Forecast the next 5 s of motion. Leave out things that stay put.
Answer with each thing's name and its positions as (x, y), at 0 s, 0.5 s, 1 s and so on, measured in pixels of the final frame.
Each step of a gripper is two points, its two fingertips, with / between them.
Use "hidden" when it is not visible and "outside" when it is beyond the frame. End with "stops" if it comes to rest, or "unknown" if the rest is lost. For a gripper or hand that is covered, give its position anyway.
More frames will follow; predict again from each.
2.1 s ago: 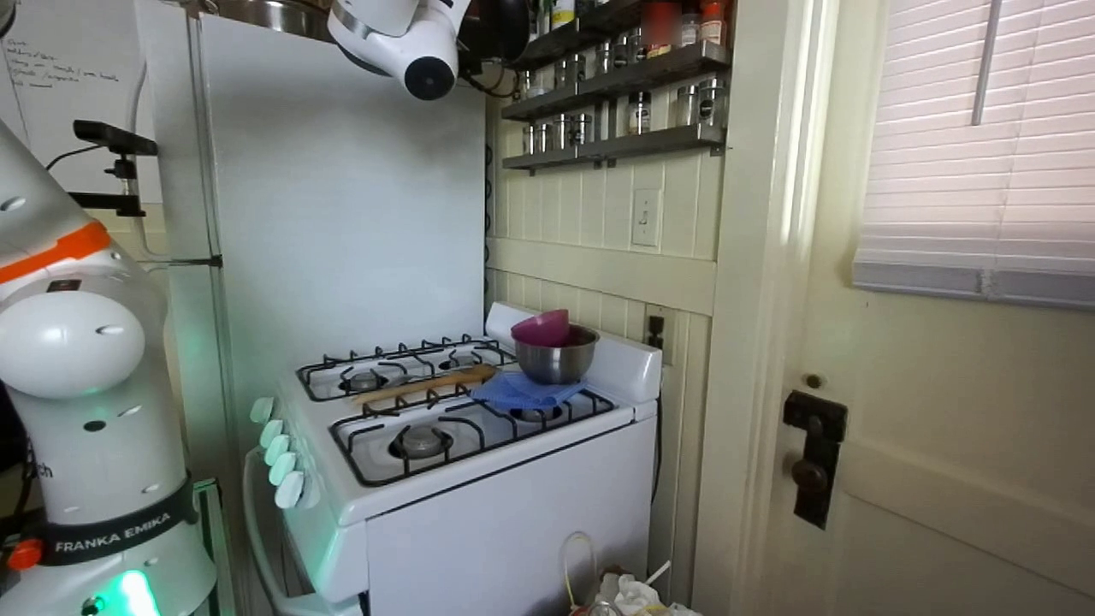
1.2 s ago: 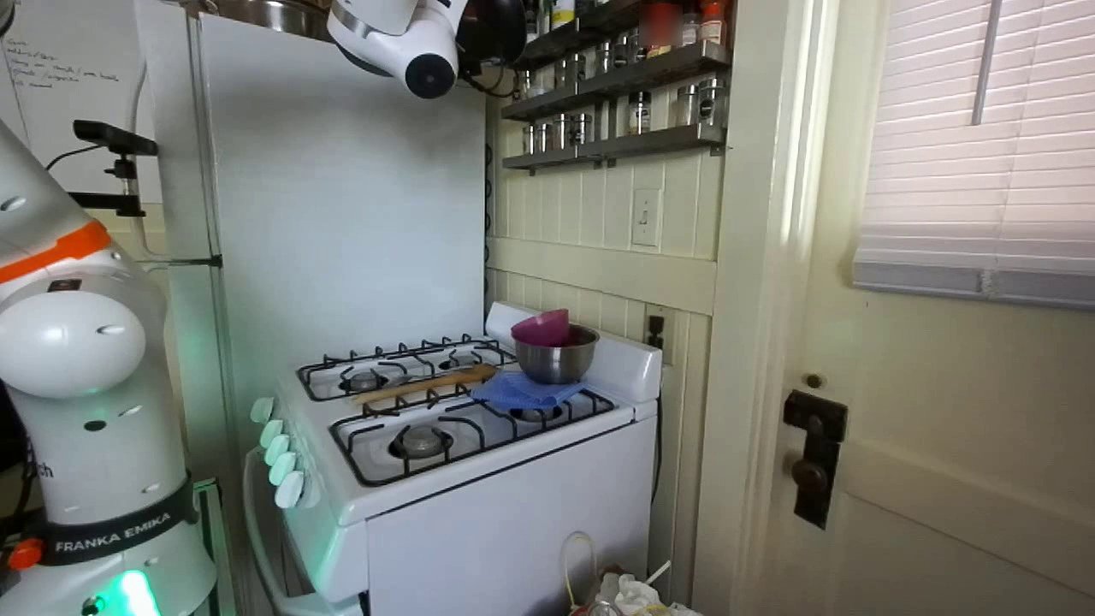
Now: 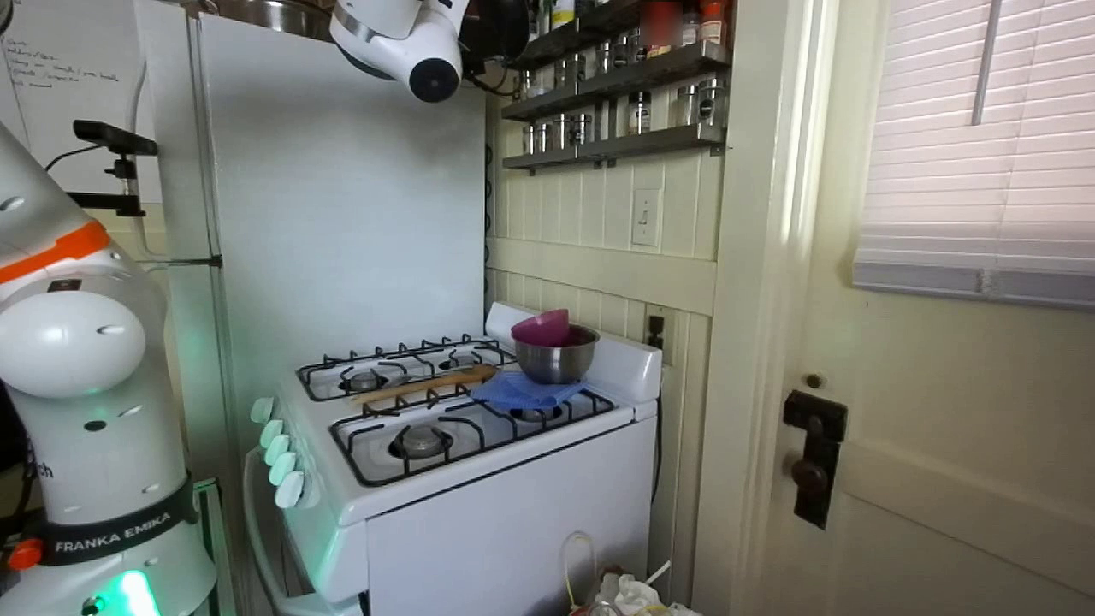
gripper: outside outside outside outside outside outside outside/(406, 0) (412, 7)/(408, 8) (422, 23)/(418, 24) (422, 10)/(418, 11) (426, 0)/(422, 1)

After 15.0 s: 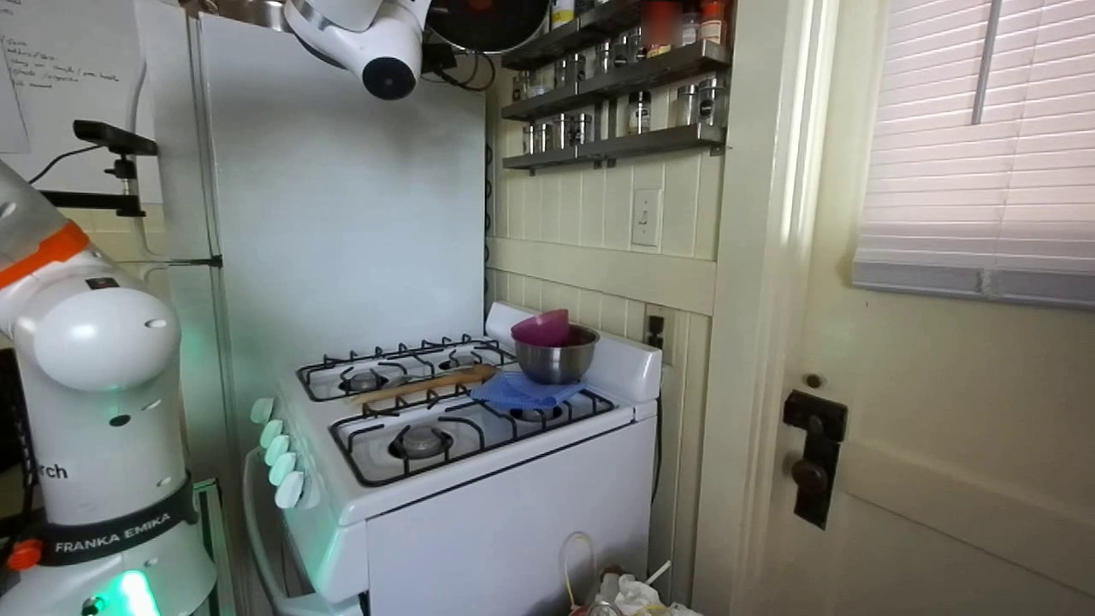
gripper: outside outside outside/(396, 12) outside/(410, 27) outside/(395, 29) (397, 13)/(366, 48) (380, 27)/(334, 44) (361, 38)/(304, 30) (364, 58)/(306, 37) (325, 90)/(260, 58) (322, 98)/(257, 59)

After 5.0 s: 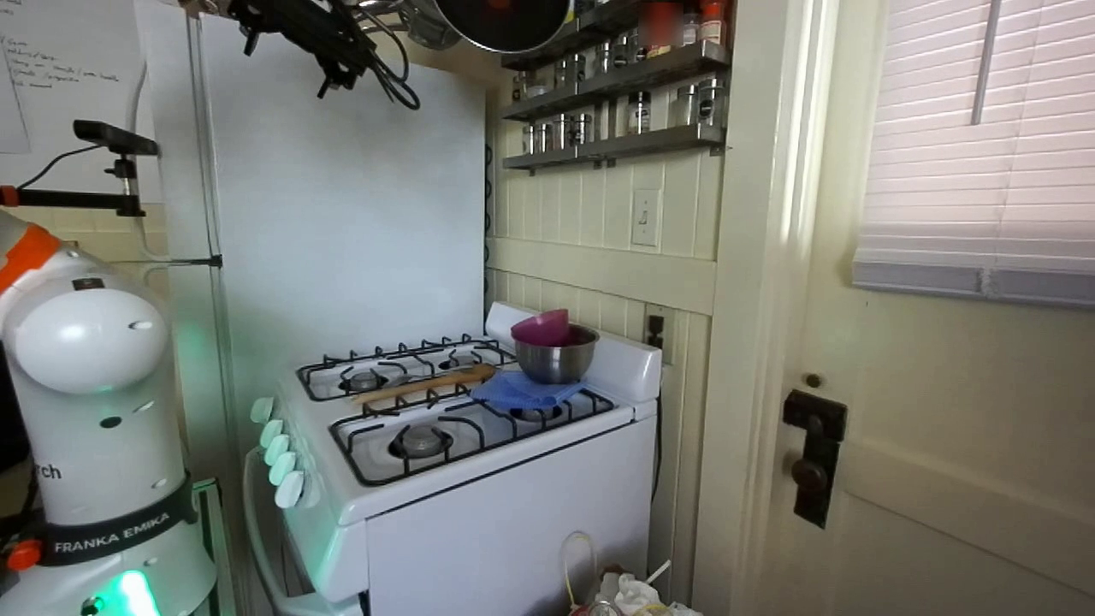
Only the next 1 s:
gripper: (322, 98)/(257, 59) (321, 103)/(258, 58) (268, 112)/(203, 55)

